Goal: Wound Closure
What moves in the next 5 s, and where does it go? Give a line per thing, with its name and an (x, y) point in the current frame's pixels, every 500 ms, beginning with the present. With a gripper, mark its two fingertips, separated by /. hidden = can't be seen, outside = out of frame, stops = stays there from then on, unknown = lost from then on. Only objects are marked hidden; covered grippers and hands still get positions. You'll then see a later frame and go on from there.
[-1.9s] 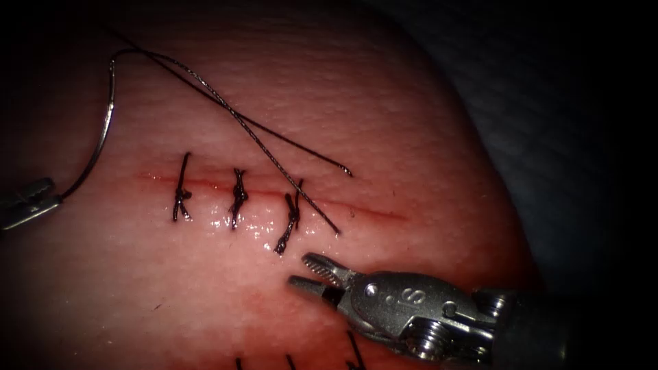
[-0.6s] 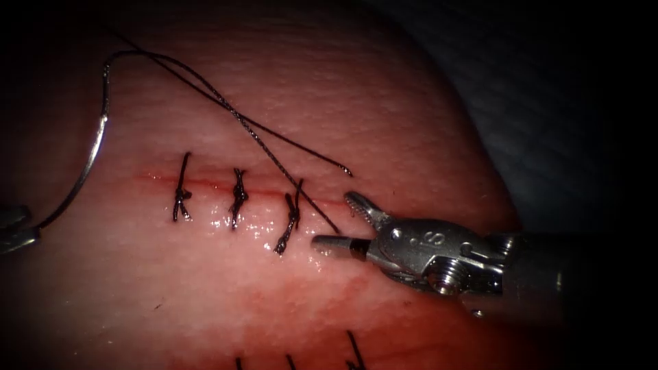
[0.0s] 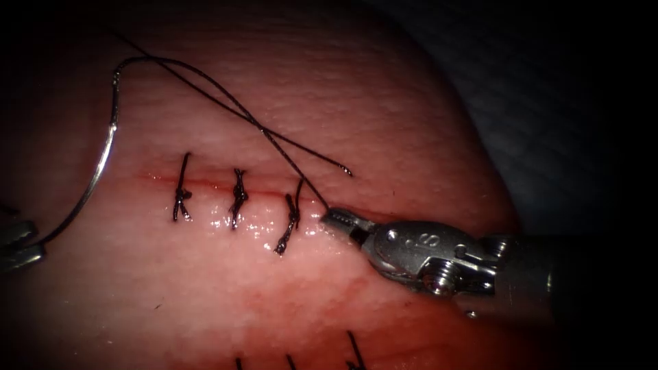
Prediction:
curved metal needle: (89, 191) (110, 183) (101, 221) (72, 213) (46, 200) (31, 166) (19, 141) (19, 145) (18, 147) (28, 151) (39, 151)
black suture thread: (230, 119) (245, 147) (223, 195) (216, 193) (209, 193) (198, 200) (189, 206) (189, 206) (192, 204) (186, 206) (180, 199)
left gripper: (34, 226)/(43, 252) (63, 212)/(72, 234) (51, 258)/(62, 281) outside outside outside outside outside outside outside outside
right gripper: (327, 211)/(321, 219) (327, 290)/(322, 298) outside outside outside outside (381, 209)/(355, 272) (342, 197)/(319, 255) (326, 215)/(316, 235) (320, 263)/(314, 274) (302, 342)/(298, 354)

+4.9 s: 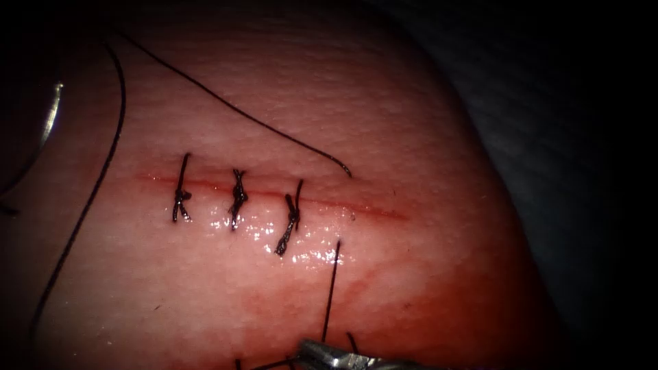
curved metal needle: (37, 151) (46, 149) (48, 146) (47, 143) (47, 140) (49, 141) (49, 144) (49, 145) (50, 146) (55, 145) (57, 145)
black suture thread: (180, 201) (179, 189) (178, 182) (177, 184) (177, 190) (178, 190) (179, 190) (179, 190) stops
right gripper: (302, 342)/(298, 354) outside outside outside (388, 351)/(365, 369) (379, 245)/(358, 303) (358, 200)/(339, 261) (340, 213)/(329, 245) (328, 229)/(324, 239) (321, 302)/(316, 312) outside

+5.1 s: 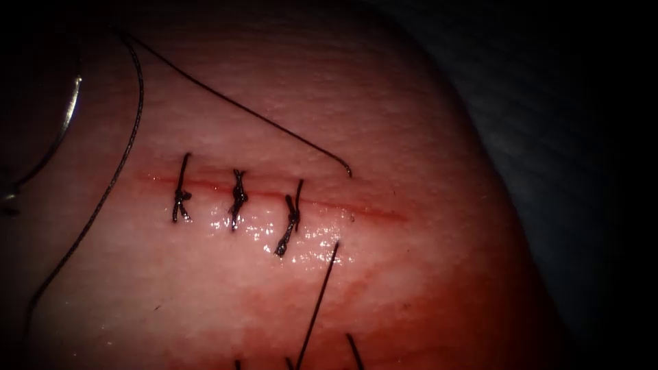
right gripper: outside outside outside outside (363, 271)/(349, 340) (347, 258)/(337, 305) (330, 245)/(324, 269) (323, 261)/(319, 272) (329, 321)/(325, 331) outside outside

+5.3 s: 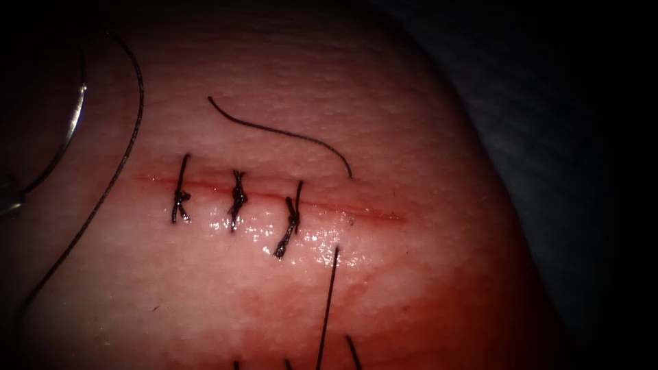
black suture thread: (189, 201) (188, 201) (189, 200) (189, 200) (189, 200) (189, 200) (193, 199) (191, 203) (179, 211) (179, 211) (186, 211)
right gripper: outside outside outside (340, 286)/(332, 355) (344, 227)/(336, 289) (327, 226)/(319, 276) (320, 274)/(318, 285) (313, 324)/(311, 334) outside outside (405, 292)/(399, 351)

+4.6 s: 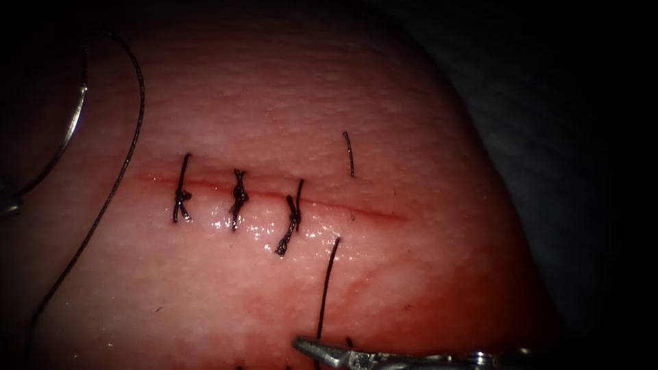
curved metal needle: (62, 152) (64, 152) (64, 152) (64, 152) (63, 152) (61, 152) (61, 152) (63, 153) (64, 155) (67, 158) (72, 161)
black suture thread: (180, 211) (187, 211) (187, 211) (187, 211) (187, 211) (187, 210) (189, 209) (191, 207) (192, 207) stops
left gripper: (11, 183)/(21, 207) (13, 183)/(23, 206) (13, 183)/(23, 206) (13, 183)/(23, 206) (13, 183)/(22, 206) (11, 184)/(20, 207) (10, 184)/(20, 207) (12, 185)/(21, 207) (14, 186)/(23, 207) (17, 189)/(27, 211) (22, 192)/(32, 215)
right gripper: (295, 342)/(293, 369) (433, 280)/(426, 346) (444, 189)/(416, 247) (401, 145)/(370, 184) (368, 121)/(335, 148) (350, 125)/(328, 144) (341, 116)/(334, 125) (345, 102)/(337, 110) stops

